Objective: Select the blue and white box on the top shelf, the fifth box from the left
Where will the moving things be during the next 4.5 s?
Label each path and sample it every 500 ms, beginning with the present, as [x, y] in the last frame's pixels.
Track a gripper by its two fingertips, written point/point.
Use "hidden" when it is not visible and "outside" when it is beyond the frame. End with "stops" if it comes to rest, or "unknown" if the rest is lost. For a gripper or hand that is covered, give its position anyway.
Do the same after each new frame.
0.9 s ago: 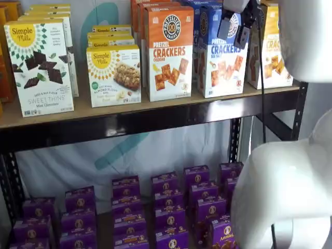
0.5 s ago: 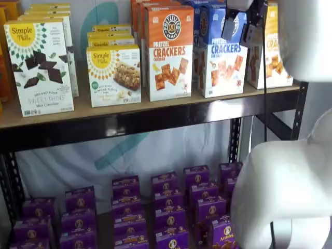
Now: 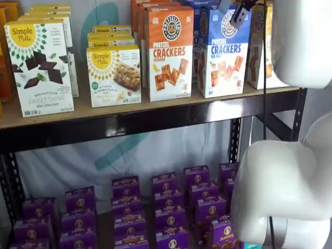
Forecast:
robot gripper: [222, 12]/[235, 26] [217, 0]/[227, 11] [215, 1]/[223, 17] [214, 6]/[222, 24] [217, 11]/[225, 29] [220, 13]/[228, 31] [221, 16]/[228, 33] [222, 18]/[227, 34] [223, 17]/[228, 33] [228, 15]/[234, 30]

